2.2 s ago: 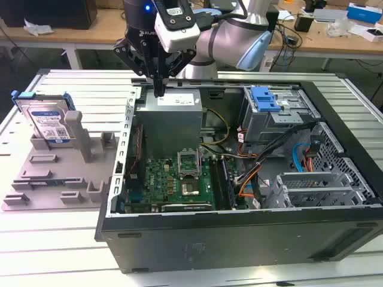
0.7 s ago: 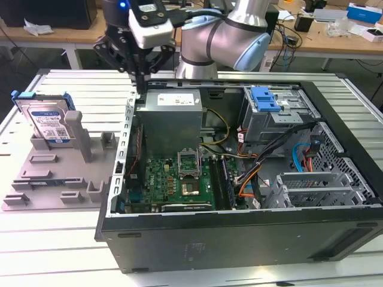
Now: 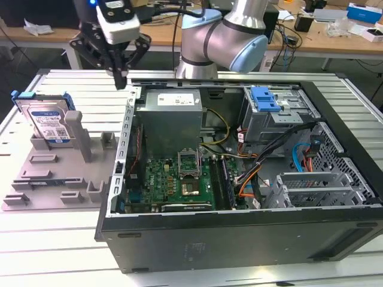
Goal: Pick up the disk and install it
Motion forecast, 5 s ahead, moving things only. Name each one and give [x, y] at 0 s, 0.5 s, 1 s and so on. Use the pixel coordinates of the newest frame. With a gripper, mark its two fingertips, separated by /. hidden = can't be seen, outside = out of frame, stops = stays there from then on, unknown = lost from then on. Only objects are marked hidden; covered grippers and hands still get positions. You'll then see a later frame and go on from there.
gripper: [122, 86]/[121, 86] [109, 84]/[108, 84] [94, 82]/[94, 82] [81, 81]/[81, 81] [64, 80]/[64, 80] [50, 80]/[50, 80] stops

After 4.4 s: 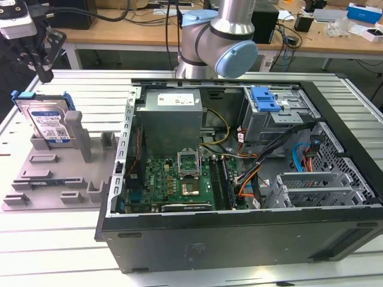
gripper: [48, 80]/[47, 80] [47, 80]/[47, 80] [47, 80]/[47, 80] [46, 80]/[46, 80] [46, 80]/[46, 80] [46, 80]/[45, 81] [52, 78]/[37, 84] [52, 77]/[35, 86] [52, 78]/[35, 87] [52, 79]/[37, 88] [53, 79]/[40, 90]

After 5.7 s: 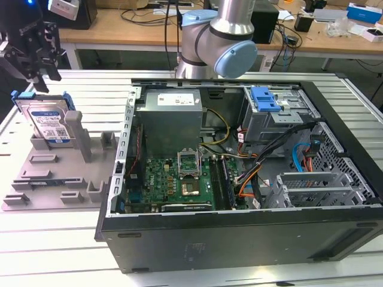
gripper: [56, 80]/[44, 90] [55, 80]/[45, 90] [54, 78]/[46, 89] [52, 79]/[44, 90] [43, 80]/[35, 91] [38, 81]/[30, 92] [35, 83]/[28, 94] [34, 84]/[26, 95] [33, 86]/[26, 97] [33, 89]/[25, 100] [34, 92]/[26, 102]

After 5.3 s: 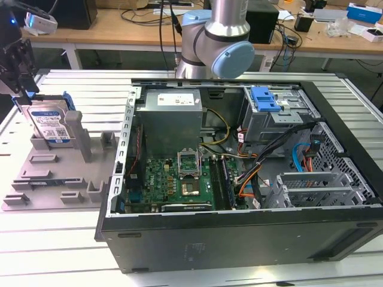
gripper: [34, 92]/[27, 103] [34, 92]/[27, 103] [33, 93]/[26, 104] [33, 94]/[26, 105] [33, 94]/[26, 105] [34, 95]/[27, 106] [35, 96]/[28, 107] [36, 98]/[29, 109] [36, 99]/[30, 110] stops

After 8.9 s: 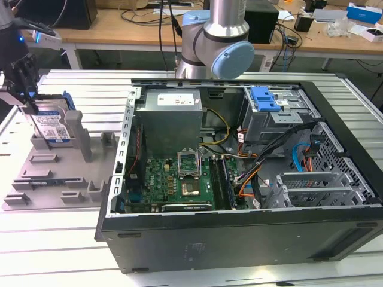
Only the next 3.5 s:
hard disk in blue caddy: [49, 120] [49, 119] [48, 119] [48, 118] [45, 108] [42, 99] [38, 89] [35, 80]
gripper: [37, 105]/[33, 112] [37, 105]/[33, 113] [37, 104]/[32, 112] [36, 102]/[31, 109] [32, 94]/[27, 102] [28, 86]/[22, 93] [23, 77]/[18, 84] [17, 64]/[11, 71]

